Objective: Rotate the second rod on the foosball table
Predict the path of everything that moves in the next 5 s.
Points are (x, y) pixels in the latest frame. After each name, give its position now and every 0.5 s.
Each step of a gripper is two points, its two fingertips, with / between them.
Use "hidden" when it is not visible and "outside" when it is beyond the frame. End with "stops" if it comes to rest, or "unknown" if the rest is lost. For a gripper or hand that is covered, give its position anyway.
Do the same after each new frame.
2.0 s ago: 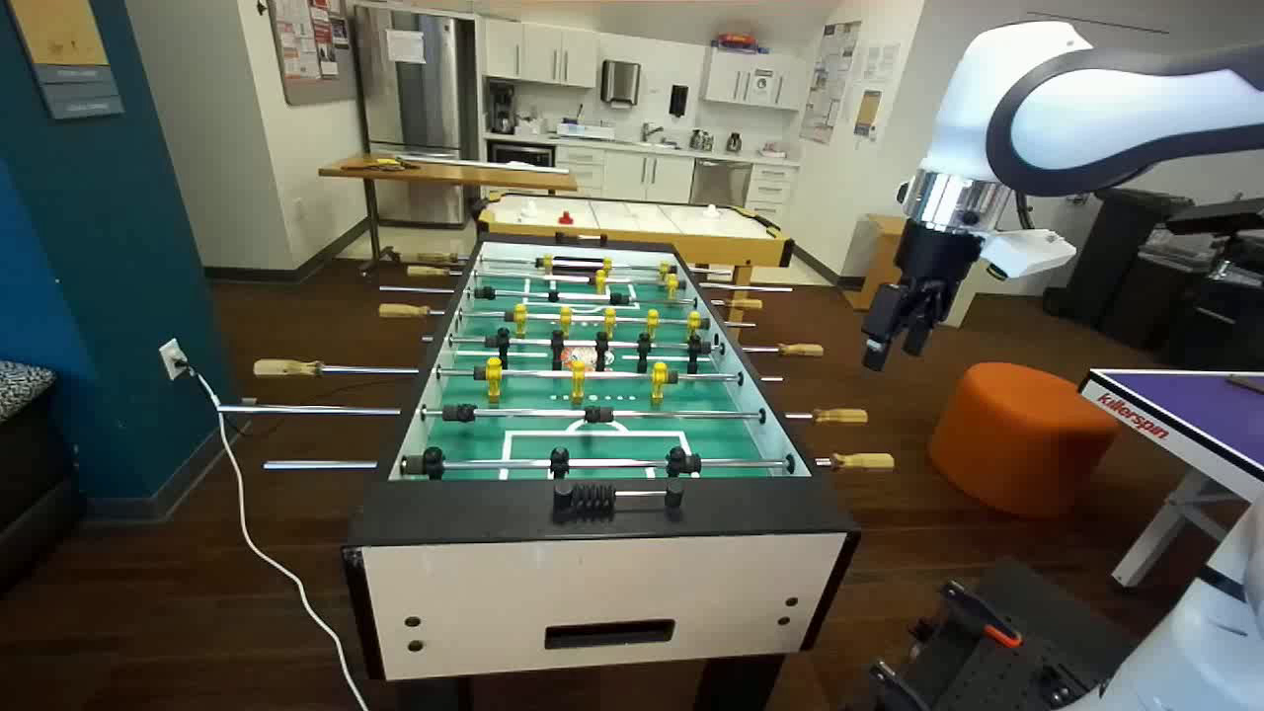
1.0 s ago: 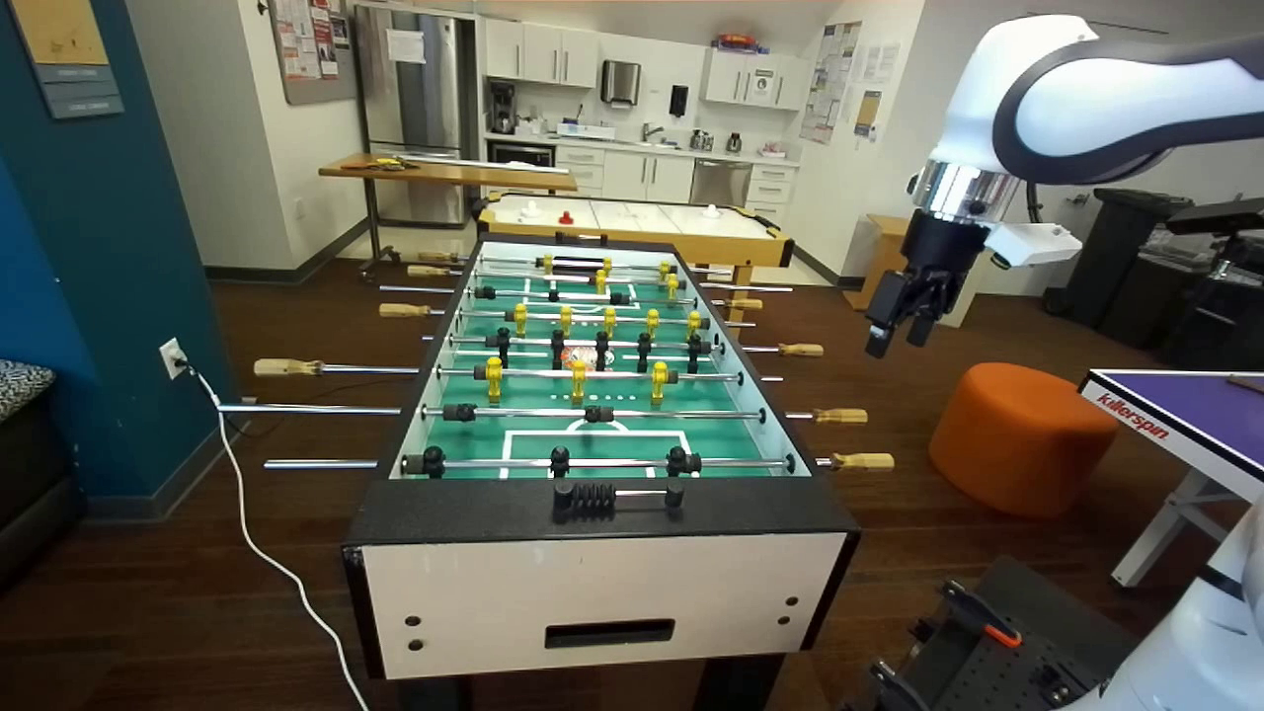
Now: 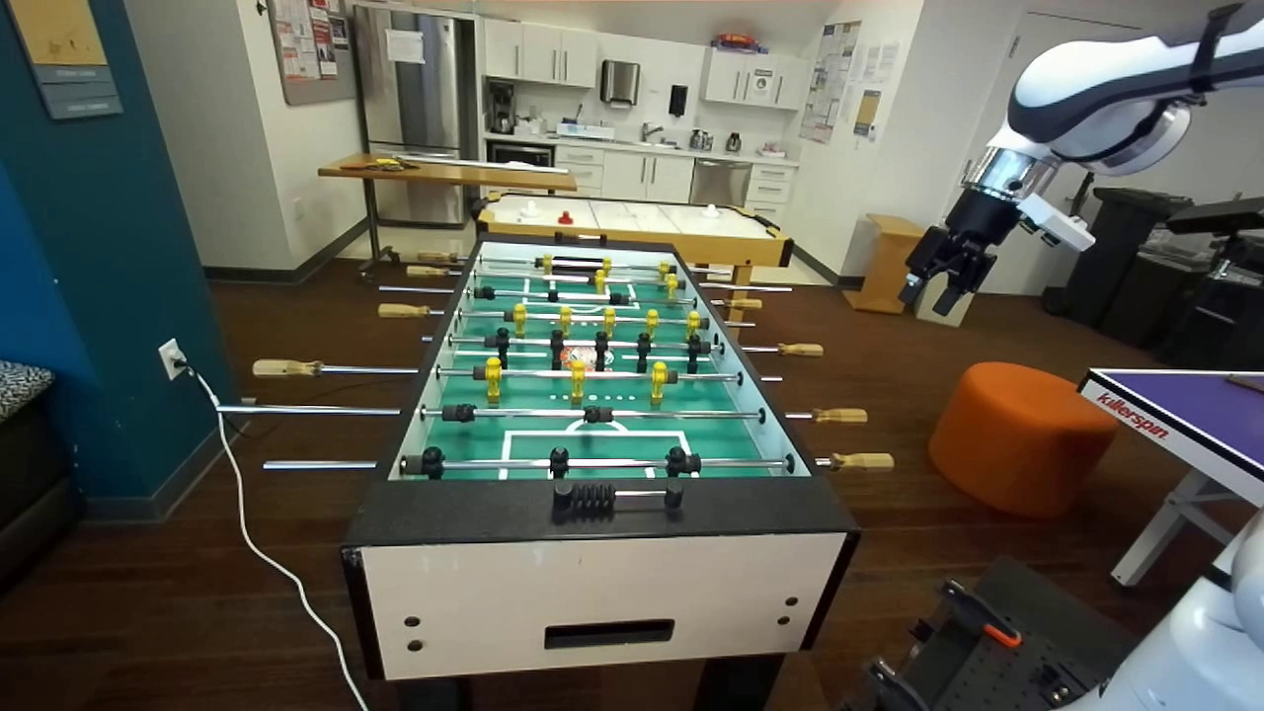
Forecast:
gripper: (936, 312)/(905, 303) (937, 306)/(906, 295) (921, 298)/(892, 283) (900, 312)/(881, 292) (898, 346)/(882, 323) (896, 347)/(880, 324) (892, 365)/(884, 336) (882, 394)/(884, 366) (877, 397)/(879, 371) (890, 410)/(896, 388) (889, 429)/(896, 408)

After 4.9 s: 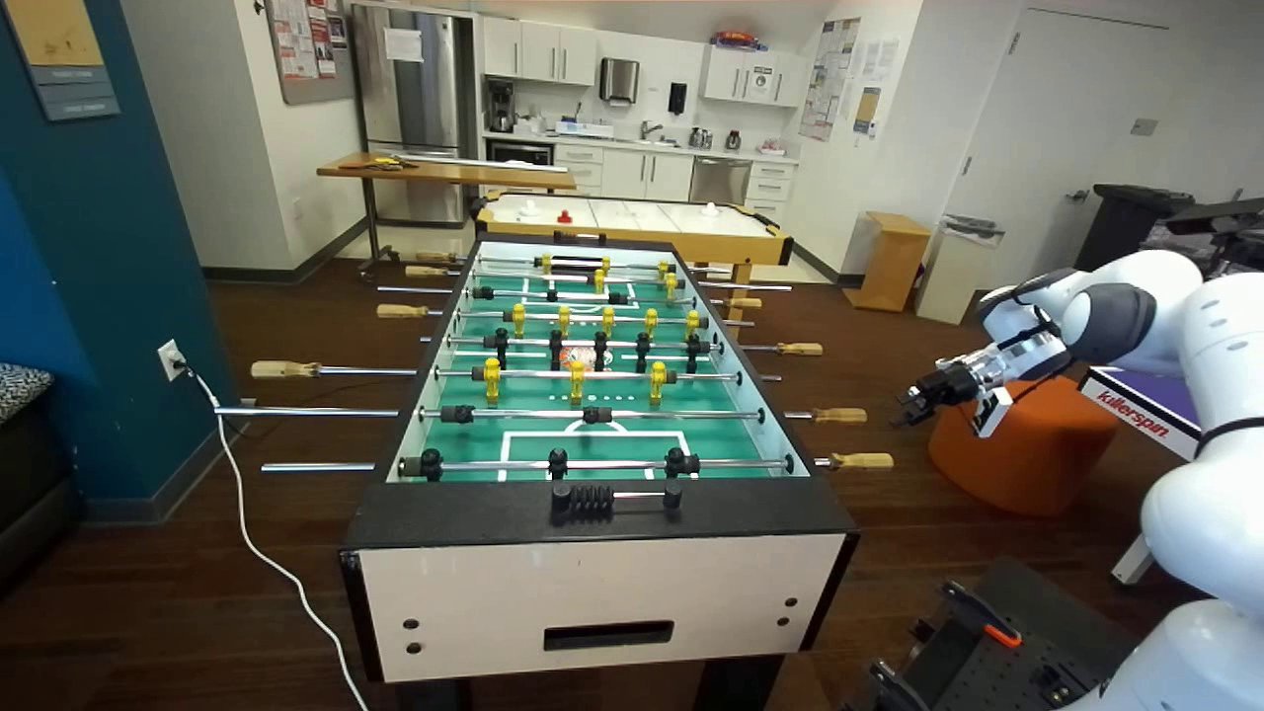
gripper: (893, 423)/(900, 403) (888, 428)/(895, 408) (879, 435)/(888, 414) (867, 432)/(878, 410) (856, 429)/(868, 406) (849, 428)/(862, 404) (846, 427)/(854, 413) (847, 429)/(852, 420) (856, 424)/(867, 404) stops

